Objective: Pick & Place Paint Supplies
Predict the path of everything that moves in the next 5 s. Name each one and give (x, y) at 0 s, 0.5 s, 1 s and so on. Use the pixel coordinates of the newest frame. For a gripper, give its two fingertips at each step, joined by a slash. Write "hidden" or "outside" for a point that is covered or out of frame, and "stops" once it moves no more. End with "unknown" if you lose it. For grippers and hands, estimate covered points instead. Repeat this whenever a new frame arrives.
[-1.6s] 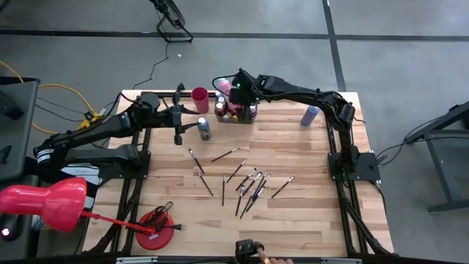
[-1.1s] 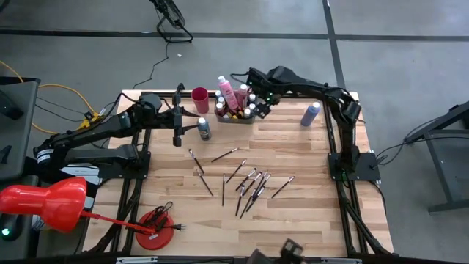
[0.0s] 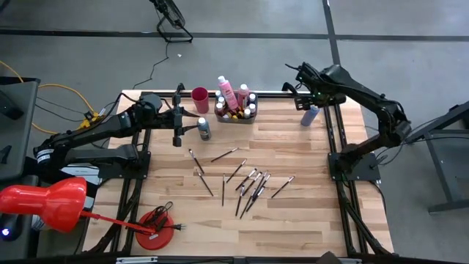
light blue paint bottle: (310, 114) (310, 114) (307, 112) (300, 105) (271, 83) (242, 87) (244, 96) (245, 101) stops
robot's right gripper: (308, 109)/(321, 107) (308, 109)/(320, 108) (311, 108)/(317, 107) (306, 102)/(311, 101) (281, 79)/(285, 78) (250, 82)/(254, 80) (247, 92)/(251, 89) (247, 94)/(251, 91) (245, 92)/(252, 87) (245, 91)/(253, 85) (255, 88)/(264, 81)

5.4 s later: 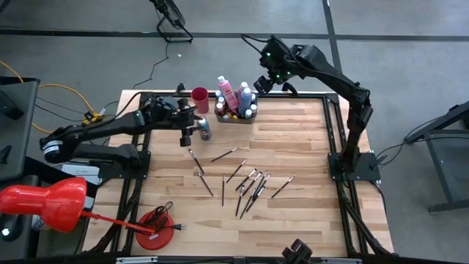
dark teal paint bottle: (204, 129) (204, 129) (204, 129) (204, 129) (204, 129) (207, 122) (220, 110) (230, 104) stops
robot's left gripper: (203, 120)/(203, 127) (202, 117)/(203, 124) (201, 113)/(204, 126) (203, 115)/(206, 128) (202, 116)/(205, 125) (206, 116)/(207, 122) (216, 99)/(218, 105) (233, 90)/(235, 95) (229, 89)/(232, 94) (230, 90)/(233, 97) (232, 86)/(235, 93)

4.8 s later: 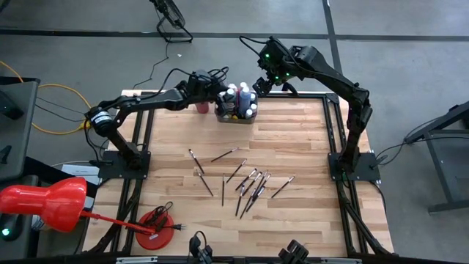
robot's left gripper: (230, 90)/(233, 97) (233, 81)/(236, 88) (233, 76)/(235, 84) (224, 79)/(225, 88) (209, 98)/(210, 107) (206, 118)/(209, 126) (191, 127)/(196, 133) (197, 125)/(200, 132) (204, 129)/(205, 137) stops
robot's right gripper: (259, 87)/(268, 80) (259, 87)/(268, 80) (263, 89)/(272, 81) (268, 98)/(276, 89) (267, 113)/(275, 104) (268, 147)/(276, 138) (291, 147)/(301, 143) (294, 169)/(304, 170) (292, 174)/(300, 177) (291, 175)/(297, 180) (290, 176)/(296, 180)

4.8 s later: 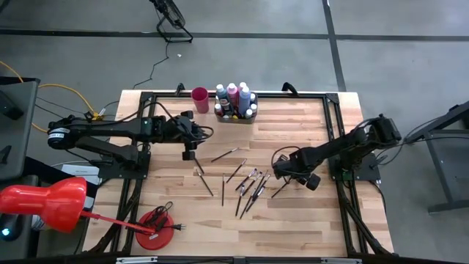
black paintbrush: (283, 187) (283, 187) (284, 188) (286, 184) (289, 163) (286, 137) (274, 125) (261, 125) (252, 125) stops
robot's left gripper: (204, 132)/(204, 140) (203, 132)/(203, 141) (203, 132)/(203, 141) (203, 133)/(204, 141) (213, 128)/(214, 137) (222, 113)/(225, 125) (227, 107)/(231, 122) (244, 114)/(246, 128) (253, 113)/(255, 127) (254, 119)/(255, 123) (253, 121)/(254, 122)
robot's right gripper: (290, 175)/(297, 179) (291, 177)/(294, 180) (292, 178)/(293, 179) (293, 170)/(293, 171) (289, 145)/(289, 145) (286, 120)/(286, 120) (270, 110)/(270, 110) (258, 112)/(258, 112) (251, 114)/(251, 113) stops

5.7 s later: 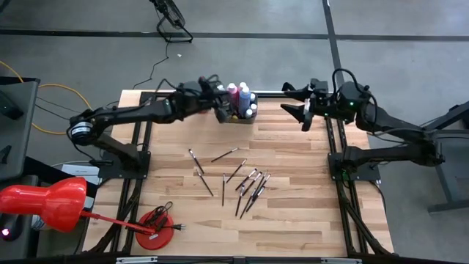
robot's left gripper: (231, 93)/(231, 93) (208, 80)/(208, 80) (201, 82)/(203, 83) (199, 81)/(204, 84) (206, 85)/(209, 91) (211, 97)/(211, 104) (211, 102)/(211, 109) (211, 104)/(210, 111) stops
robot's right gripper: (281, 105)/(284, 94) (281, 101)/(286, 91) (282, 100)/(287, 90) (281, 104)/(285, 95) (284, 129)/(292, 128) (270, 154)/(281, 158) (267, 172)/(278, 177) (267, 175)/(275, 180) (268, 171)/(276, 176) (267, 174)/(274, 178) (268, 176)/(276, 181)

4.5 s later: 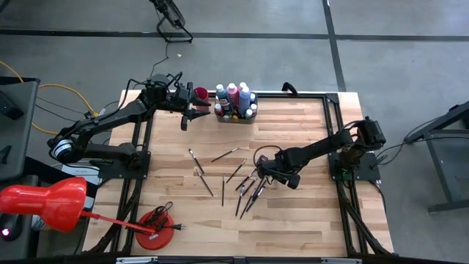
black paintbrush: (262, 187) (262, 187) (265, 189) (270, 189) (271, 183) (269, 169) (262, 138) (254, 124) (248, 120) (248, 119) (248, 114)
black paintbrush: (256, 199) (256, 199) (262, 203) (285, 214) (316, 217) (331, 213) (336, 210) hidden hidden hidden hidden
robot's left gripper: (211, 106)/(210, 113) (211, 106)/(210, 113) (211, 106)/(210, 113) (211, 106)/(210, 113) (211, 106)/(210, 113) (211, 106)/(210, 113) (213, 104)/(212, 111) (223, 103)/(222, 115) (244, 103)/(245, 117) (251, 106)/(251, 114) (251, 109)/(251, 110)
robot's right gripper: (267, 174)/(274, 178) (268, 177)/(276, 181) (273, 179)/(275, 180) (274, 179)/(274, 179) (274, 170)/(274, 170) (277, 153)/(277, 153) (267, 119)/(267, 119) (255, 103)/(255, 103) (250, 105)/(250, 105) stops

